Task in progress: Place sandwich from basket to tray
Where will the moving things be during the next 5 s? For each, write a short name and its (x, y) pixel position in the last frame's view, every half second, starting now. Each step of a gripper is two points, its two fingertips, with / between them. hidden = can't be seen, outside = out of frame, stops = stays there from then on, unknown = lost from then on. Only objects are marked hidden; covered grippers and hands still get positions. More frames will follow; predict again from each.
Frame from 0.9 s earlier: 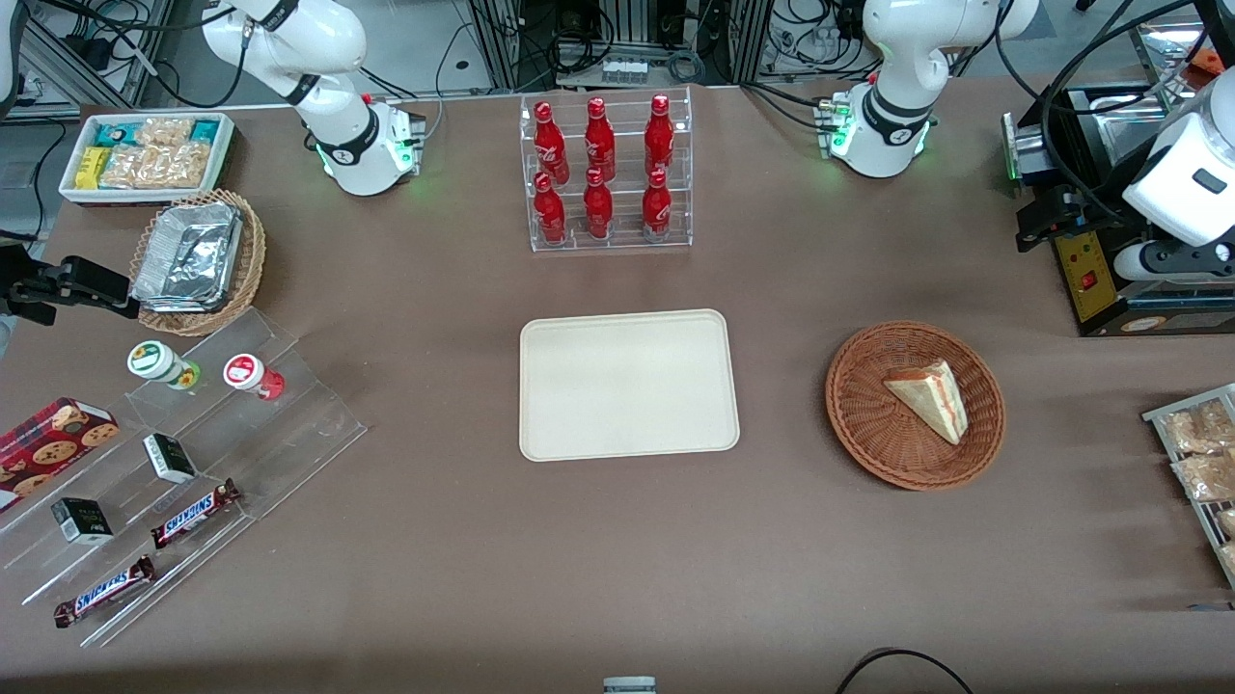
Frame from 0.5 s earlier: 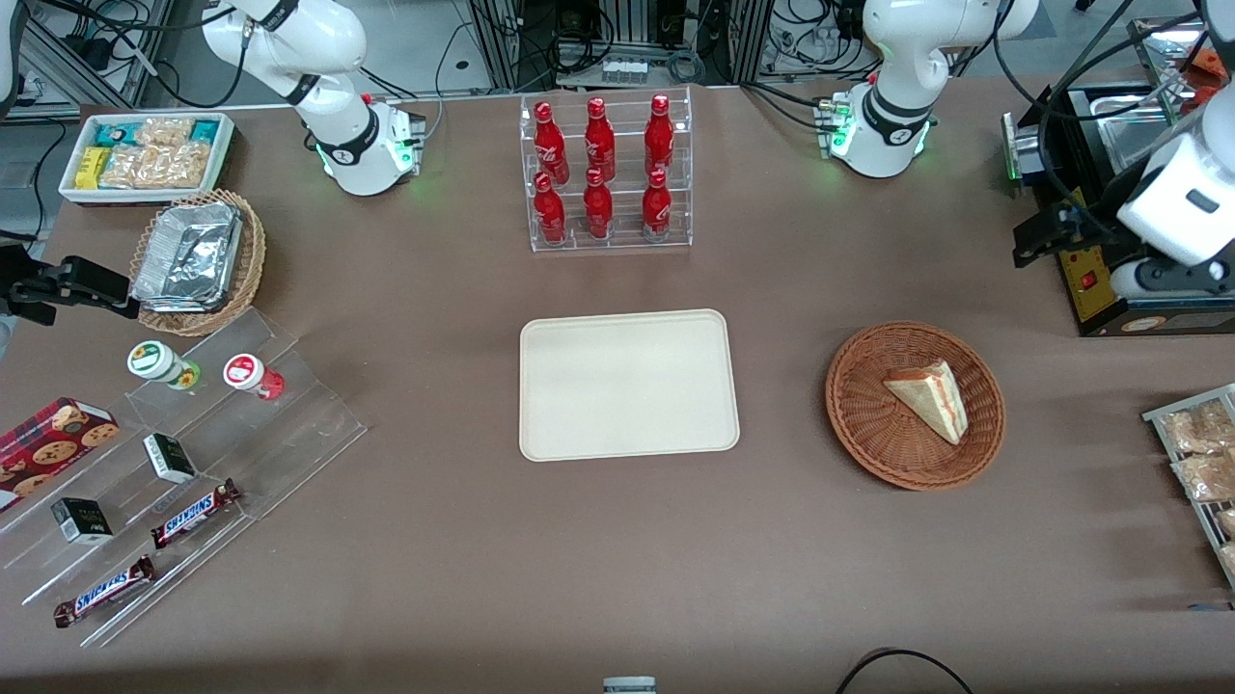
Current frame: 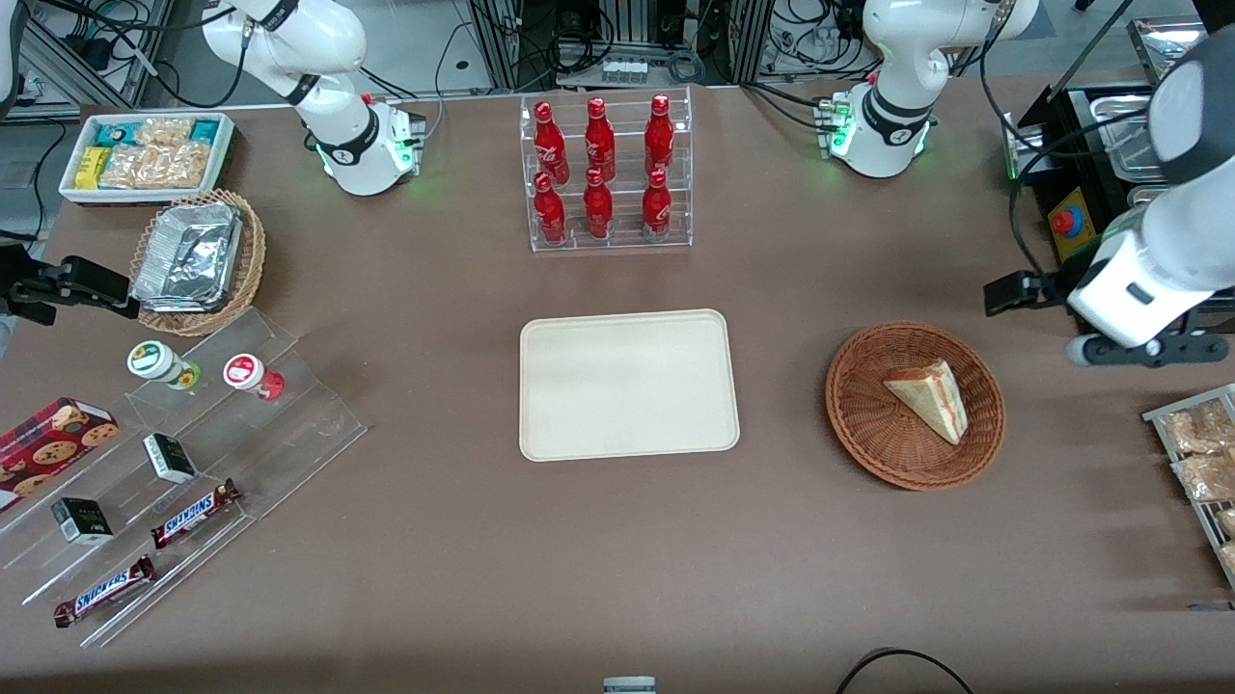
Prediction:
triangular sandwich: (932, 397) (932, 397) (932, 397) (932, 397) (932, 397) (932, 397) (932, 397) (932, 397) (932, 397) (937, 395) (897, 390)
gripper: (991, 309)/(1065, 306) (956, 348)/(1022, 346) (933, 385)/(993, 380) (931, 400)/(984, 377) (917, 404)/(964, 377) (919, 398)/(963, 372) (924, 397)/(963, 365) (920, 395)/(957, 362) (920, 391)/(944, 369) (932, 382)/(940, 374) (899, 368)/(906, 364)

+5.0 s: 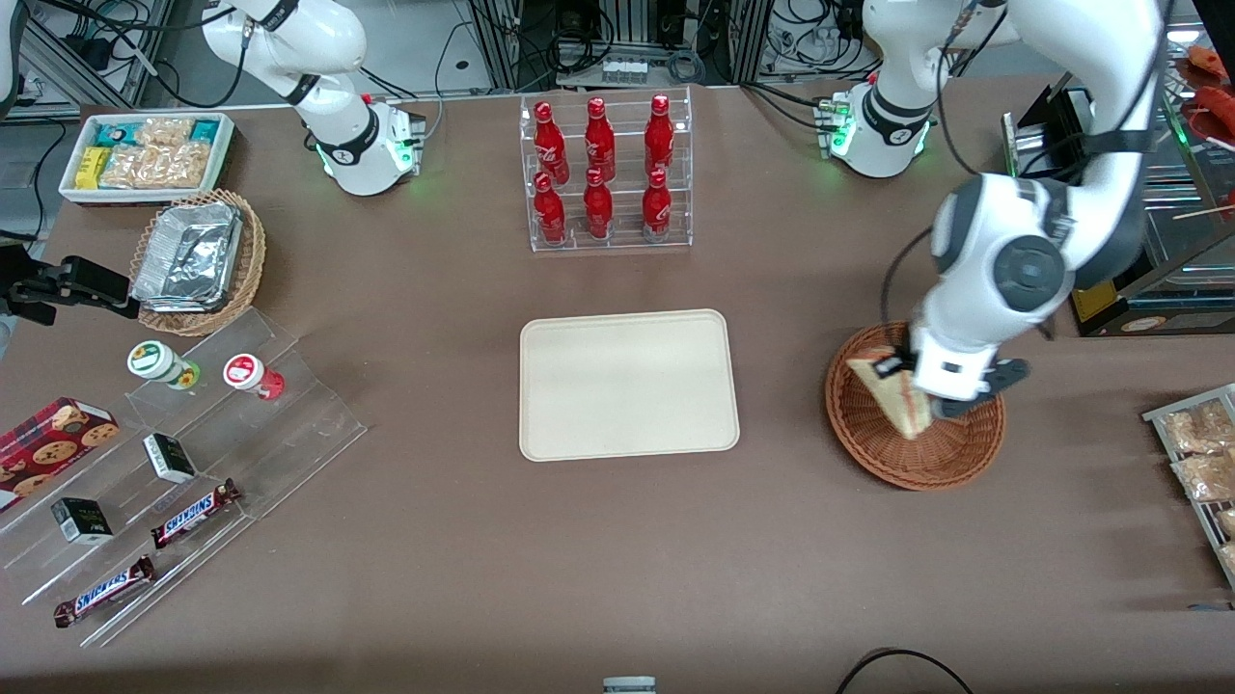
triangular sandwich: (893, 389) (778, 391) (685, 389) (641, 387) stops
gripper: (889, 368)/(897, 363) (779, 356)/(787, 354) (678, 353)/(687, 352) (634, 353)/(642, 353) (632, 359)/(640, 359) (631, 361)/(638, 360) (613, 363)/(650, 358) (609, 342)/(666, 334) (646, 350)/(709, 346) (751, 358)/(818, 354) (845, 346)/(914, 347)

